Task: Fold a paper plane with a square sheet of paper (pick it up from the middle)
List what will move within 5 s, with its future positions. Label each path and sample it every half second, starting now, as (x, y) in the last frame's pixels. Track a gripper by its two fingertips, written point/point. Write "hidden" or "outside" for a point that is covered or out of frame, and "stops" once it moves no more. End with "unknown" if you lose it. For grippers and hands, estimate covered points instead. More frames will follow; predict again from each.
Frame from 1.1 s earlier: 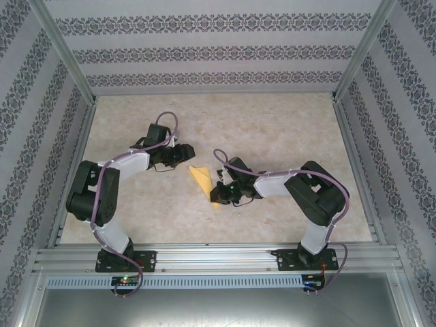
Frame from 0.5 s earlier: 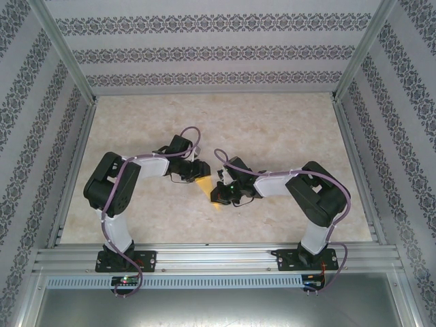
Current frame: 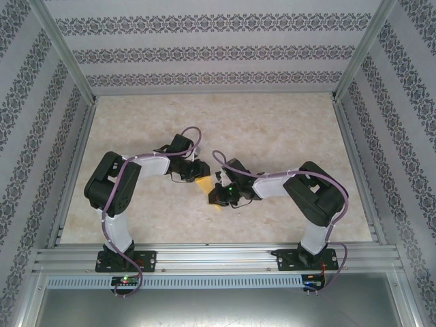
yellow folded paper plane: (205, 183) (206, 183) (204, 184) (203, 184) (202, 185) (213, 179) (226, 170) (227, 173) (228, 170) stops
robot's left gripper: (204, 177)/(209, 175) (203, 177)/(209, 174) (186, 170)/(203, 168) (182, 185)/(194, 183) (180, 188)/(191, 185) (176, 181)/(188, 178) (164, 176)/(177, 172) (163, 176)/(175, 172) (152, 170)/(169, 165) (103, 168)/(127, 159) (119, 160)/(143, 156)
robot's right gripper: (209, 203)/(209, 203) (223, 215)/(224, 216) (225, 183)/(231, 185) (208, 185)/(216, 185) (202, 193)/(208, 193) (212, 188)/(212, 188) (229, 172)/(230, 172) (228, 177)/(233, 177) (230, 155)/(248, 155) (287, 151)/(311, 153) (283, 161)/(306, 161)

